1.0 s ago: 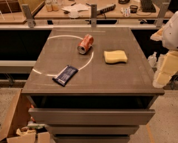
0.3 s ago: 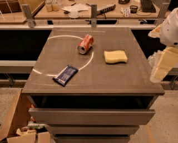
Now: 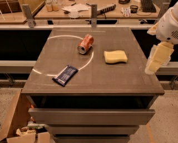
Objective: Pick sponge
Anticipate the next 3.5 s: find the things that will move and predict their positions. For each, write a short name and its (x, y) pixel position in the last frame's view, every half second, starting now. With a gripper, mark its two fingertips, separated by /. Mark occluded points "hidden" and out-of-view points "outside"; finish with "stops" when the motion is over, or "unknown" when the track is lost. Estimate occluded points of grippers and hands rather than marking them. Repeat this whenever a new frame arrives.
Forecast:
yellow sponge: (115, 57) (115, 57) (115, 57) (115, 57) (115, 57) (115, 56) (113, 51) (111, 47)
robot gripper: (149, 72)/(148, 32) (139, 62)/(141, 30) (131, 60)/(134, 34) (124, 62)/(127, 41) (118, 64)/(120, 47) (117, 61)/(118, 51) (115, 57)/(116, 46) (114, 53)/(115, 42)

